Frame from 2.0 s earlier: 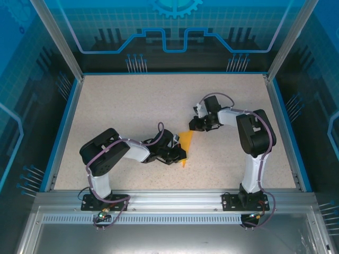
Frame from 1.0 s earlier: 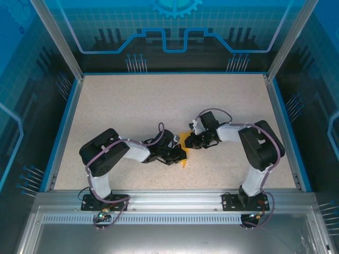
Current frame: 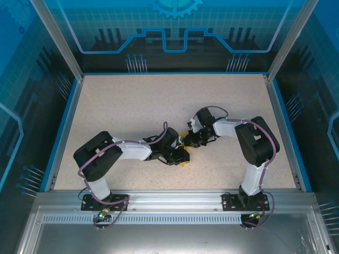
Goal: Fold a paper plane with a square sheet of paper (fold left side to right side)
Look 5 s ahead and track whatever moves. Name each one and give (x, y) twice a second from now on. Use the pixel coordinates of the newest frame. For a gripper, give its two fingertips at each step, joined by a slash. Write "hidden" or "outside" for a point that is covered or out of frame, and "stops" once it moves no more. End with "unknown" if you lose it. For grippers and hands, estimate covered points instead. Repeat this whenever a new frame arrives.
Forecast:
robot's left gripper: (188, 162)/(190, 161) (186, 164)/(188, 163) (185, 164)/(187, 163) (184, 165)/(186, 164) (182, 166)/(183, 165) (188, 157)/(189, 156) (186, 161)/(186, 160) (180, 167)/(181, 166) (176, 163)/(178, 162) (168, 145)/(173, 143) (164, 143)/(170, 142)
robot's right gripper: (184, 146)/(185, 146) (184, 146)/(185, 146) (185, 146)/(186, 146) (185, 146)/(186, 146) (185, 146)/(186, 146) (185, 146)/(186, 146) (185, 146)/(186, 146) (185, 146)/(186, 146) (185, 143)/(187, 144) (185, 140)/(195, 139) (185, 150)/(190, 150)

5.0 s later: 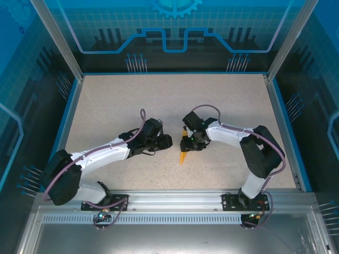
orange paper plane: (186, 144) (174, 133) (183, 141) (189, 144) (189, 144) (188, 137) (187, 123) (185, 111) (186, 112) stops
robot's left gripper: (165, 143)/(170, 142) (158, 141)/(166, 139) (148, 140)/(158, 138) (146, 141)/(160, 137) (144, 141)/(159, 138) (143, 141)/(158, 137) (140, 142)/(158, 138) (138, 140)/(156, 138) (136, 141)/(154, 139) (122, 132)/(138, 124) (103, 127)/(119, 118)
robot's right gripper: (184, 150)/(190, 150) (181, 139)/(181, 139) (190, 149)/(192, 149) (191, 141)/(200, 139) (184, 150)/(194, 148) (185, 152)/(191, 150) (184, 133)/(186, 132) (184, 117)/(186, 117) (185, 120)/(188, 119) (186, 116)/(193, 115) (213, 122)/(233, 119)

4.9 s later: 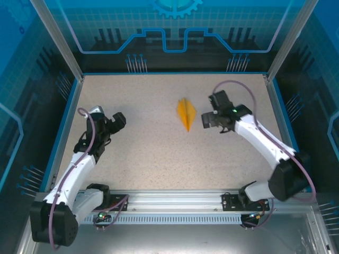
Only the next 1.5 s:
robot's left gripper: (103, 125)/(119, 116) (103, 123)/(121, 120) (111, 123)/(128, 122) (111, 120)/(129, 120)
robot's right gripper: (208, 121)/(227, 117) (228, 127)/(247, 128) (221, 120)/(239, 119) (219, 119)/(237, 117)

